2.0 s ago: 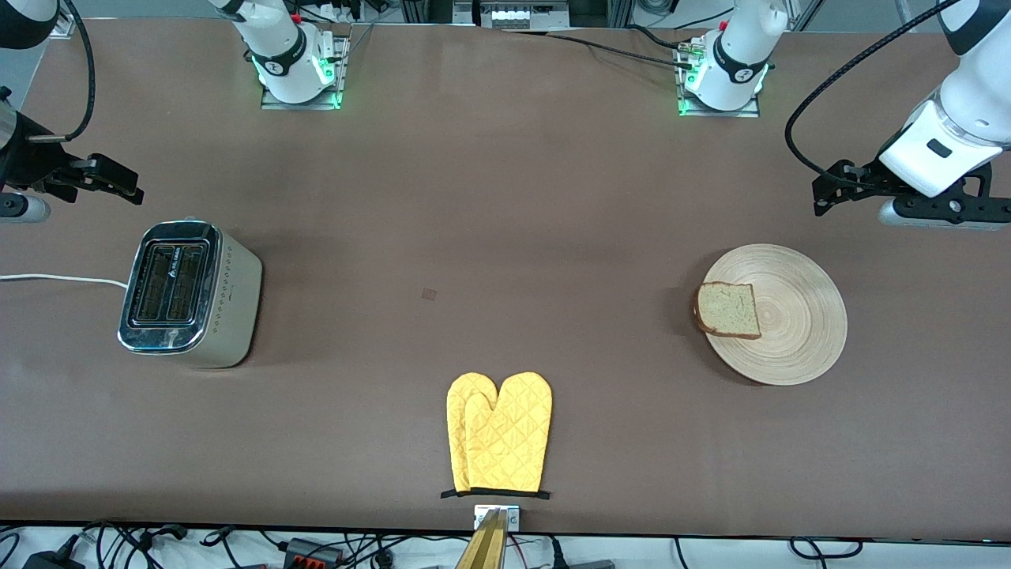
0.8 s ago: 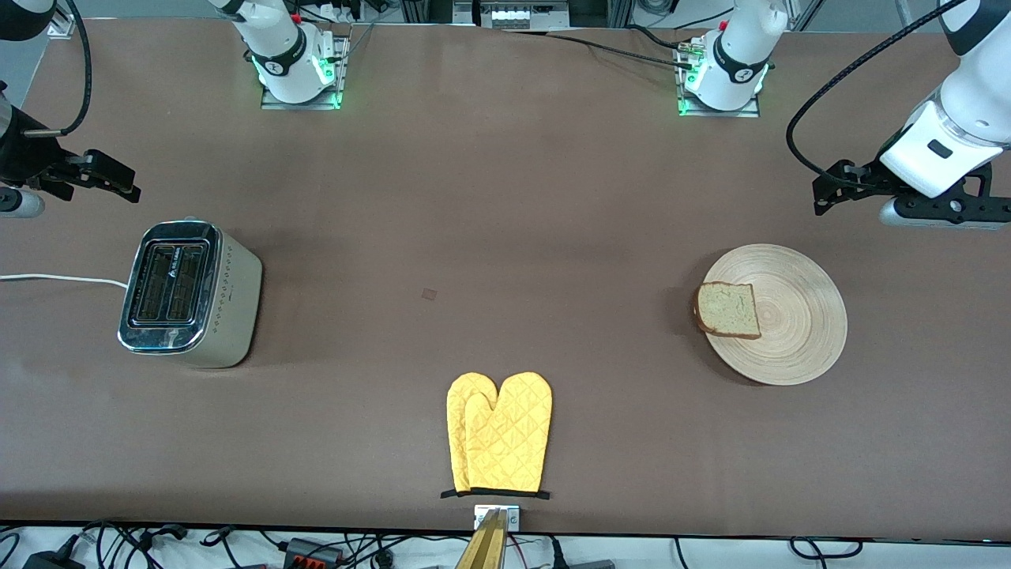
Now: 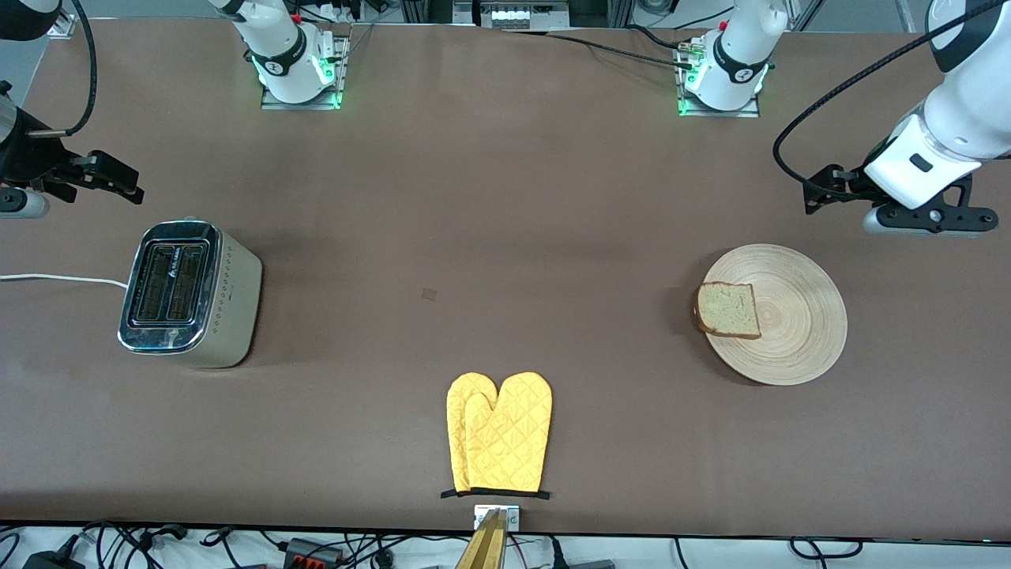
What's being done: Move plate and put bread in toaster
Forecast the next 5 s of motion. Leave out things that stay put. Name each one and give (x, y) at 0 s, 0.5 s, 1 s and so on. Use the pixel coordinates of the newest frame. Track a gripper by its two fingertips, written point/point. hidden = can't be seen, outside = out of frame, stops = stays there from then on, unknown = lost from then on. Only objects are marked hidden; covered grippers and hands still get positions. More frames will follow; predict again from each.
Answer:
slice of bread: (728, 310) (728, 310) (728, 310) (728, 310) (728, 310) (728, 310) (728, 310) (728, 310) (726, 306) (719, 293) (711, 285)
robot's left gripper: (809, 209)/(870, 212) (808, 200)/(867, 202) (841, 250)/(886, 248) (865, 269)/(886, 273) (863, 287)/(870, 297) (849, 306)/(846, 314) (837, 312)/(834, 317) (831, 309)/(831, 312) (822, 309)/(823, 313) (818, 305)/(818, 307) (809, 296)/(808, 297)

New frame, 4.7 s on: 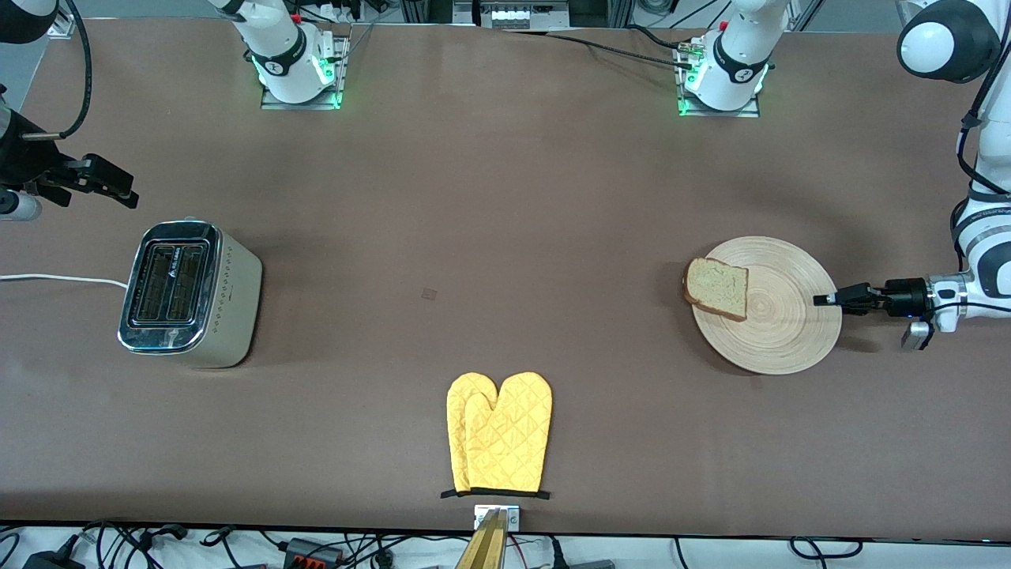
round wooden plate: (766, 305) (757, 299) (696, 308) (635, 317) (567, 315) (512, 307) (489, 302) (477, 297) stops
slice of bread: (716, 288) (708, 283) (645, 292) (582, 302) (515, 303) (462, 299) (439, 295) (430, 289) stops
robot's left gripper: (814, 301)/(814, 303) (804, 295)/(804, 296) (763, 315)/(763, 316) (699, 316)/(700, 317) (621, 309)/(622, 310) (565, 296)/(566, 297) (539, 291)/(541, 292) (528, 284)/(530, 284) (535, 289)/(548, 296) (568, 303)/(583, 315) (625, 308)/(636, 330)
robot's right gripper: (71, 201)/(132, 203) (75, 204)/(136, 205) (75, 208)/(136, 210) (76, 210)/(137, 211) (76, 210)/(137, 211) (77, 210)/(138, 211) (77, 210)/(138, 211) (83, 210)/(143, 211) (153, 227)/(205, 223) (239, 265)/(276, 257) (317, 289)/(350, 281)

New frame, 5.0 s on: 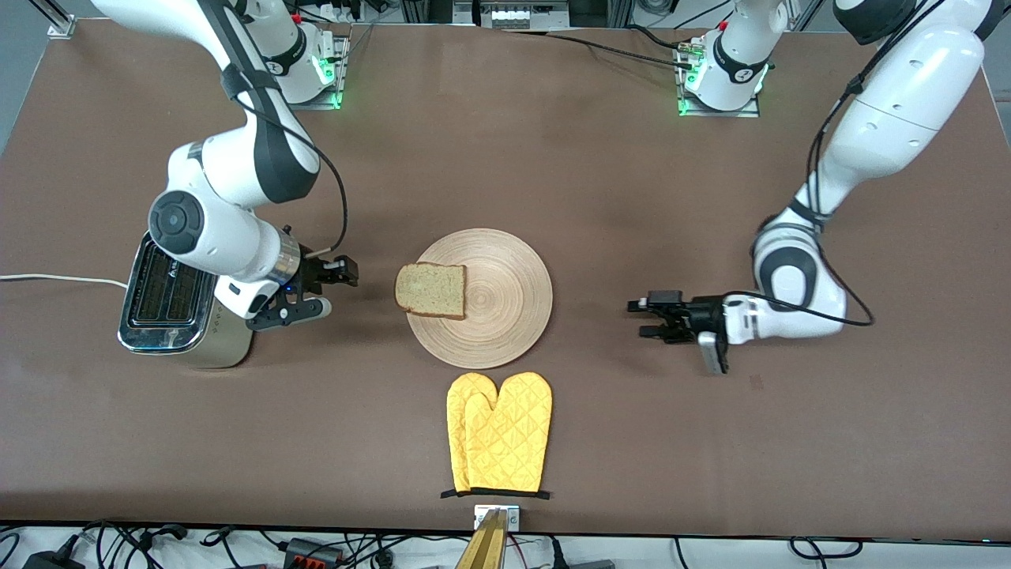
slice of bread: (431, 289) (431, 289) (431, 289) (431, 289) (435, 290) (437, 293) (406, 292) (311, 286) (229, 280) (152, 273) (159, 273)
robot's left gripper: (626, 308)/(637, 330) (673, 300)/(685, 325) (711, 280)/(733, 301) (745, 251)/(787, 275) (797, 221)/(851, 240) (815, 217)/(877, 226) (835, 219)/(898, 223) (836, 208)/(901, 213) (830, 204)/(894, 209) stops
robot's right gripper: (318, 289)/(351, 281) (362, 290)/(390, 289) (382, 293)/(410, 292) (382, 292)/(409, 293) (396, 291)/(410, 292) (401, 292)/(405, 292) (403, 291)/(406, 291) (293, 279)/(296, 279) (154, 268)/(159, 268) (111, 264)/(116, 265) (116, 266)/(121, 266)

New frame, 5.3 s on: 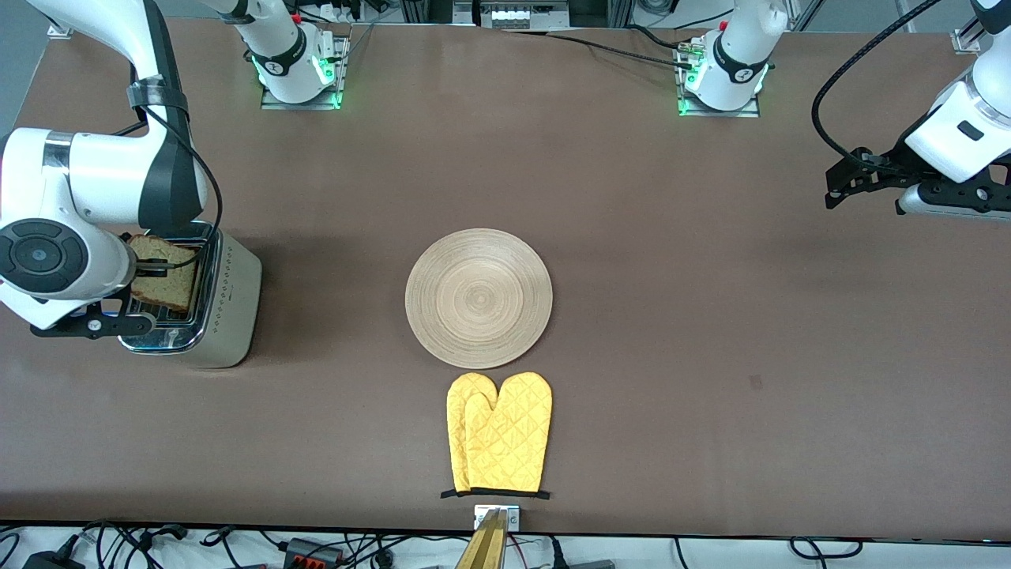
robot's right gripper: (123, 267)/(128, 268) (142, 279)/(146, 279) (144, 287)/(180, 290) (109, 285)/(172, 293) (82, 275)/(140, 283) (65, 265)/(124, 272) (50, 256)/(110, 263) (69, 212)/(128, 218) (71, 209)/(131, 212) stops

